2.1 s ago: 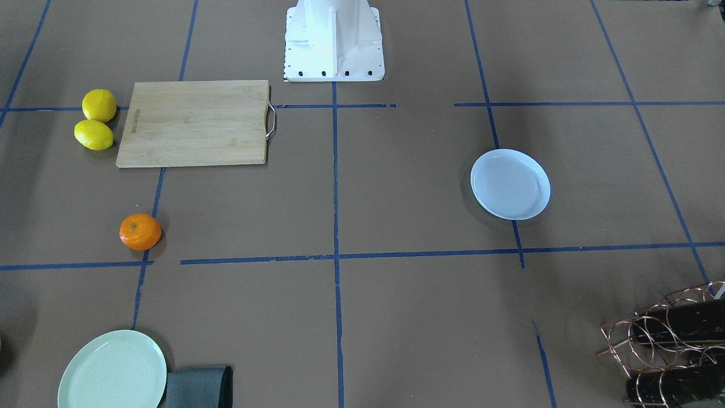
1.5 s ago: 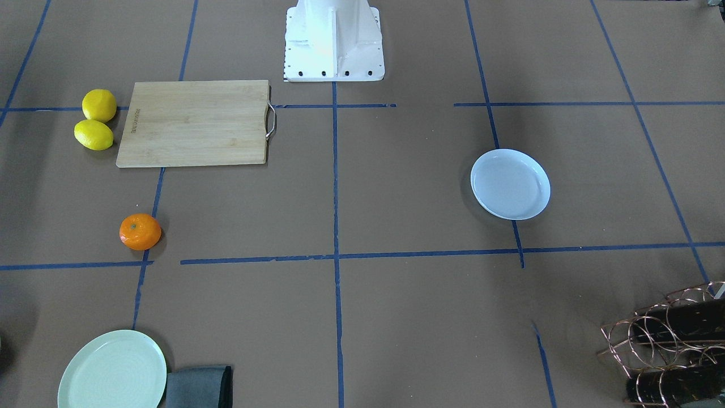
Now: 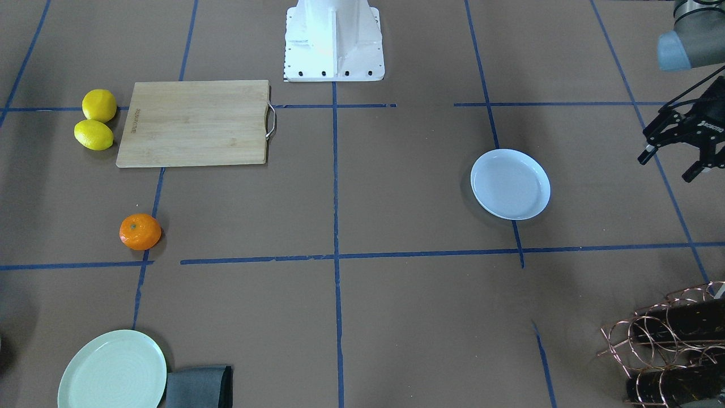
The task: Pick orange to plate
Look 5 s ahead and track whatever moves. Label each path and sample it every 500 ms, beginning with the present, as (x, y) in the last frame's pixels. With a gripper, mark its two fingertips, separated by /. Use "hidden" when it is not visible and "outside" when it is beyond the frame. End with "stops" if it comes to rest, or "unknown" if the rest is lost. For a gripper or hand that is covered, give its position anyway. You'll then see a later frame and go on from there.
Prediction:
pale blue plate: (510, 184) (510, 184) (510, 184) (506, 186) (495, 192) (436, 200) (377, 207) (347, 210) (341, 208) (335, 206) (335, 206)
robot's left gripper: (682, 181)/(640, 164) (611, 192)/(574, 184) (569, 200)/(538, 196) (548, 201)/(538, 200) (534, 196)/(533, 196) (493, 207)/(492, 207) (418, 223)/(417, 222) (378, 214)/(377, 214) (381, 215)/(370, 211) (440, 226)/(402, 209) (631, 220)/(577, 198)

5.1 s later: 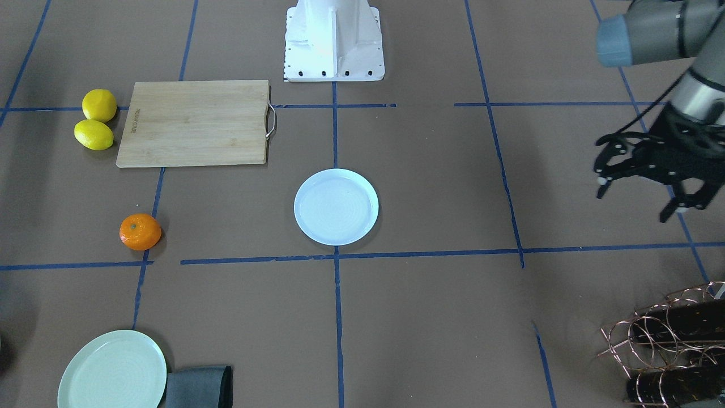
orange: (139, 231) (139, 231) (139, 231) (139, 231) (139, 231) (139, 231) (139, 231) (139, 231) (150, 233) (238, 224) (323, 214)
robot's left gripper: (656, 218)/(599, 196) outside outside outside stops
robot's right gripper: outside outside outside outside (101, 212)/(49, 221) (145, 227)/(99, 235) (157, 229)/(112, 237) (163, 232)/(119, 239) (169, 234)/(133, 241) (250, 229)/(213, 233) (346, 219)/(311, 217)

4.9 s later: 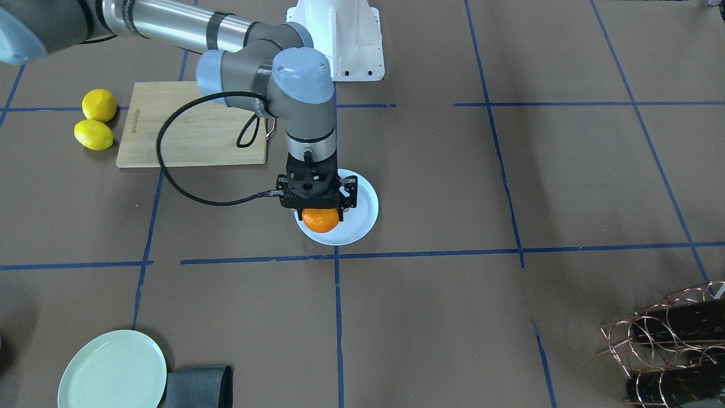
orange: (321, 215) (336, 208) stops
robot's right gripper: (336, 219)/(300, 219) (356, 215)/(323, 212) (350, 212)/(318, 209) (356, 208)/(319, 205) (354, 206)/(310, 205) (256, 228)/(201, 237) (33, 240)/outside outside outside stops

